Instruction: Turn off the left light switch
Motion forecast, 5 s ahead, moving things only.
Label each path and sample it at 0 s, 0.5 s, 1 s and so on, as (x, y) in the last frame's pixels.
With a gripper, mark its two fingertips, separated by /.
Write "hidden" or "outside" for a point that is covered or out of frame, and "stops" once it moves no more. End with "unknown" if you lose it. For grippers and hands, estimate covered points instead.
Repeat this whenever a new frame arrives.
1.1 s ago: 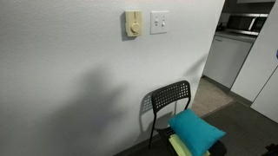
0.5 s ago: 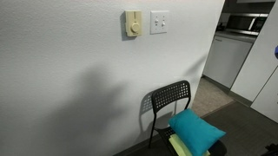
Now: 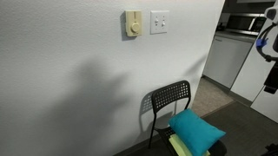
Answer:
gripper: outside/(270, 91) (256, 61)/(253, 79) (245, 56)/(246, 75) (229, 52)/(235, 70) (210, 41)/(221, 57) (191, 33)/(203, 46) (189, 34)/(202, 48) (179, 26)/(188, 41) (167, 24)/(172, 39) (158, 19)/(162, 35) (158, 18)/(162, 33)

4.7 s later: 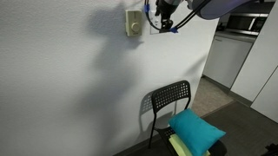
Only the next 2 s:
gripper: (158, 17)/(162, 32) (159, 20)/(162, 33) (159, 21)/(162, 34) (159, 25)/(162, 37) (159, 25)/(163, 37)

